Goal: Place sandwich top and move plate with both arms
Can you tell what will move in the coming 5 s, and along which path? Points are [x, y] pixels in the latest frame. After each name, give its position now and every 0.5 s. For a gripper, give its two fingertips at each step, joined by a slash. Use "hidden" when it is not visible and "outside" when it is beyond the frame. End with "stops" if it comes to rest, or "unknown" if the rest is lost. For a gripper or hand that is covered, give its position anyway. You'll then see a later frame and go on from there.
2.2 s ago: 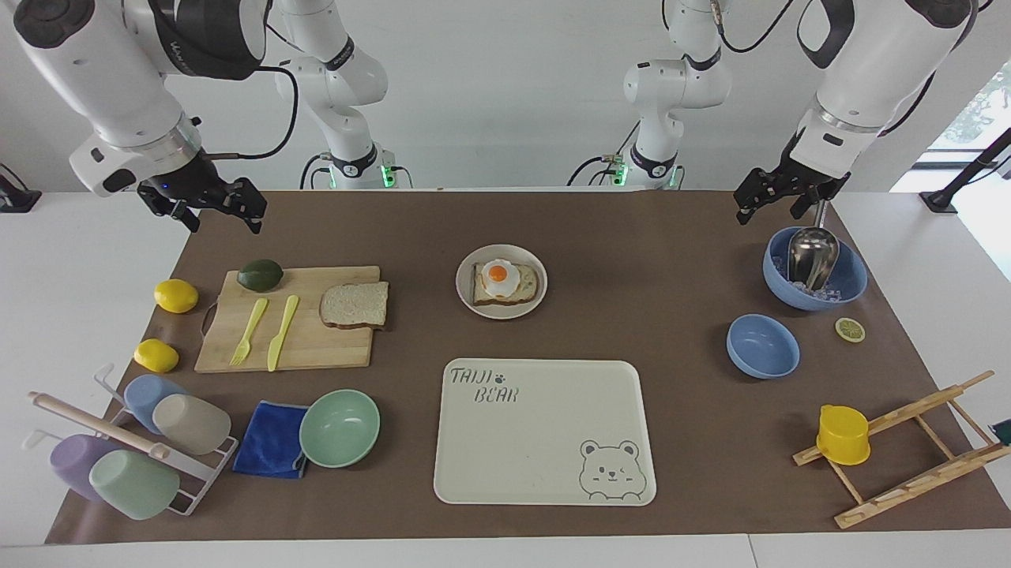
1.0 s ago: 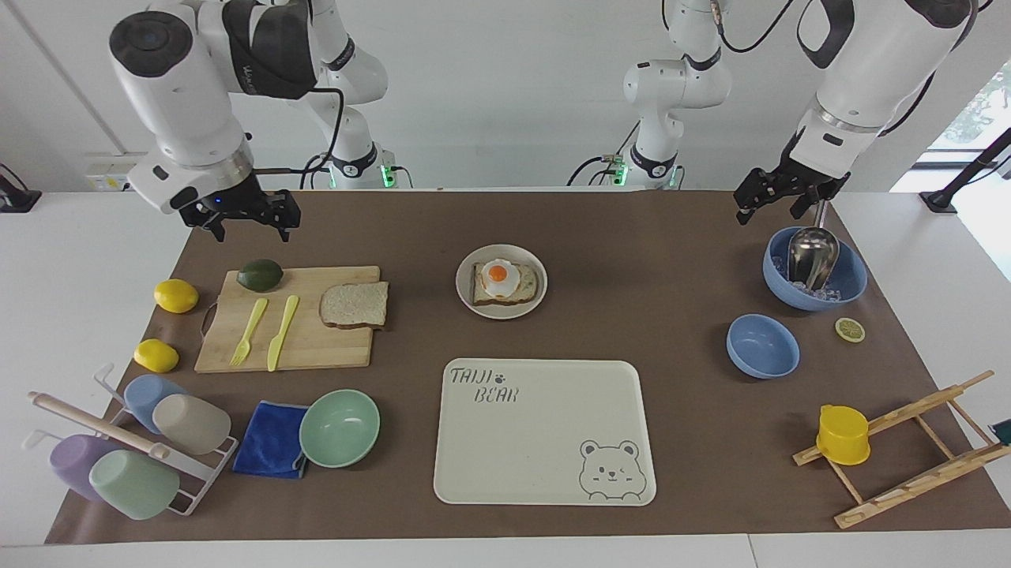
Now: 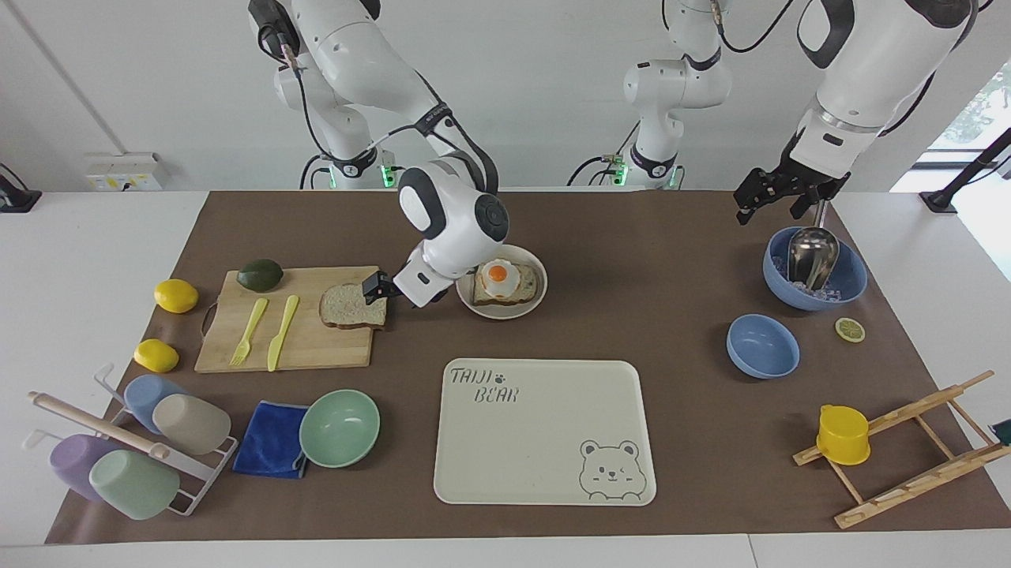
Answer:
plain bread slice: [354, 305] [354, 305] [354, 305] [354, 305] [344, 307] [350, 294] [349, 253] [381, 245] [446, 275] [484, 283] [494, 280]
robot's right gripper: [370, 301]/[410, 304] [369, 298]/[407, 302] [359, 292]/[397, 298] [361, 292]/[388, 297] [369, 294]/[378, 296] [374, 279]/[377, 279] [369, 233]/[372, 235] [413, 225]/[417, 226] [464, 252]/[467, 253] [503, 263]/[506, 263] [512, 258]/[516, 259]

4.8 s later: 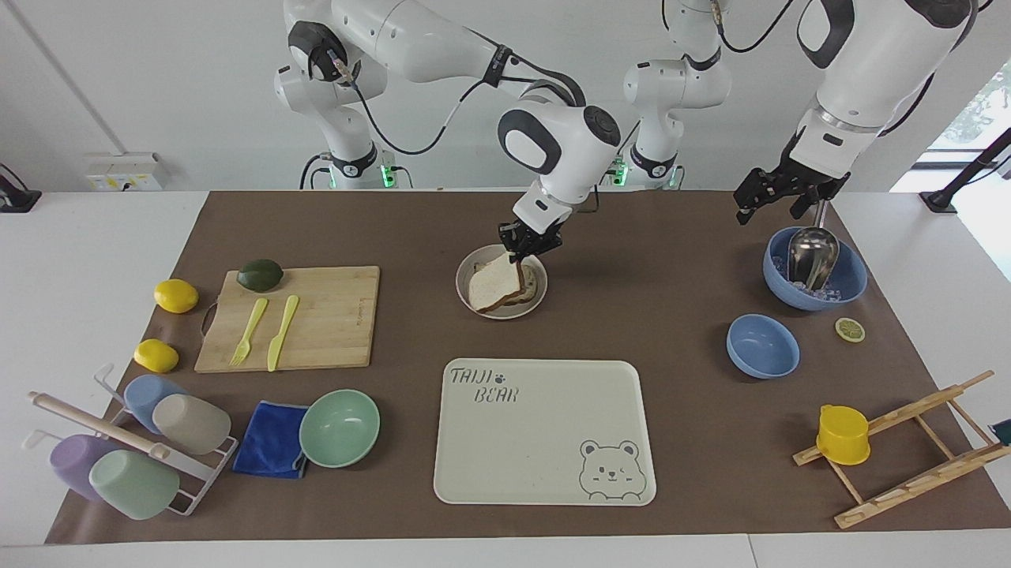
robot's left gripper: [746, 219]/[796, 213] [746, 219]/[796, 213] [746, 219]/[796, 213] [746, 219]/[796, 213] [746, 219]/[796, 213] [746, 219]/[796, 213] [746, 218]/[795, 212] [672, 239]/[717, 235] [596, 259]/[639, 257] [556, 277]/[595, 276] [538, 277]/[574, 276]
robot's right gripper: [513, 260]/[516, 261] [513, 255]/[516, 256] [517, 253]/[520, 253] [522, 258]/[526, 259] [515, 256]/[549, 261] [424, 261]/[472, 270] [319, 213]/[374, 225] [235, 204]/[292, 219] [238, 250]/[295, 257] [256, 263]/[310, 268] [248, 256]/[299, 258]

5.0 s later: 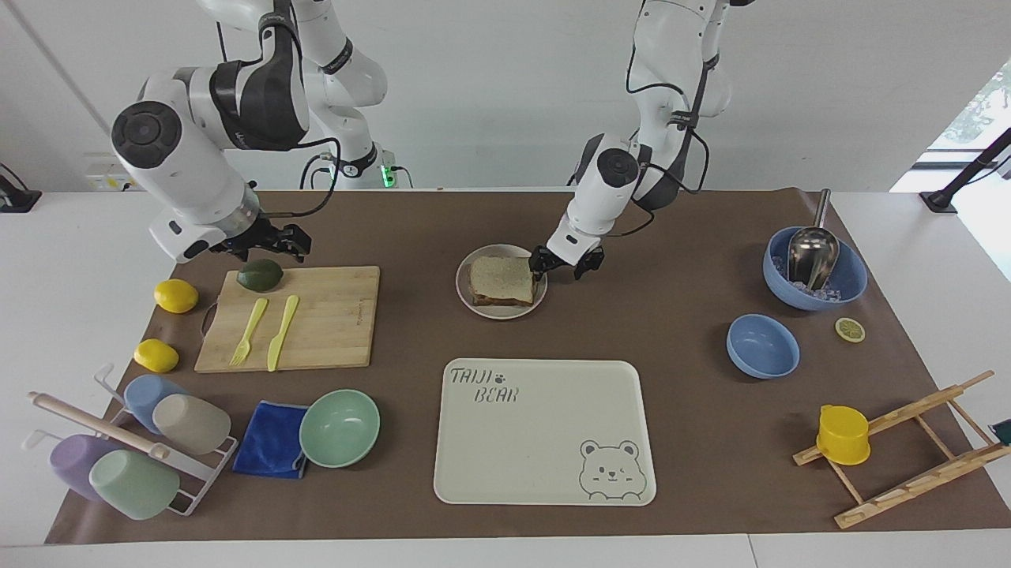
plain bread slice: [502, 279] [502, 279] [502, 279] [505, 285] [514, 293] [533, 314] [558, 355] [555, 405] [556, 421] stops
round white plate: [501, 281] [501, 281] [501, 281] [503, 286] [513, 296] [531, 316] [554, 356] [551, 405] [551, 421] stops
bread slice with fried egg: [504, 282] [504, 282] [504, 282] [506, 288] [516, 298] [534, 317] [558, 358] [554, 407] [554, 423] stops
robot's left gripper: [538, 277]/[573, 276] [538, 278]/[559, 277] [538, 280]/[549, 280] [542, 280]/[544, 280] [554, 286]/[555, 285] [576, 297]/[578, 297] [602, 334]/[604, 334] [597, 384]/[598, 384] [598, 398]/[599, 398] [596, 403]/[621, 395] [680, 360]/[717, 346]
robot's right gripper: [249, 256]/[301, 257] [251, 254]/[303, 255] [251, 253]/[303, 254] [253, 254]/[306, 255] [245, 256]/[298, 257] [242, 255]/[295, 256] [241, 236]/[294, 238] [230, 238]/[282, 240] [210, 236]/[263, 239] stops

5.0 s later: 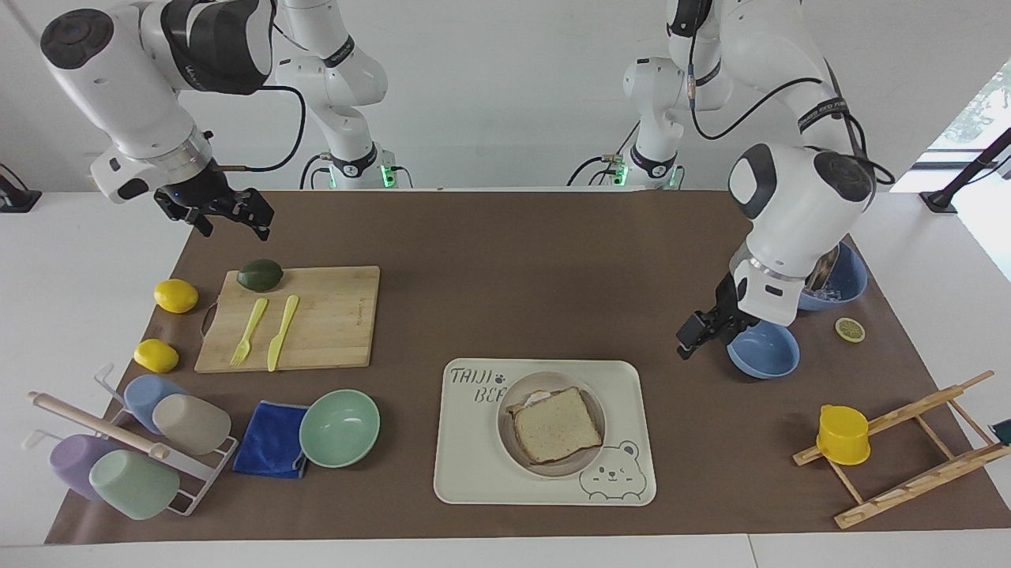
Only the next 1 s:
robot's left gripper: [688, 352]/[726, 338] [729, 272]/[775, 262] [727, 205]/[776, 202]

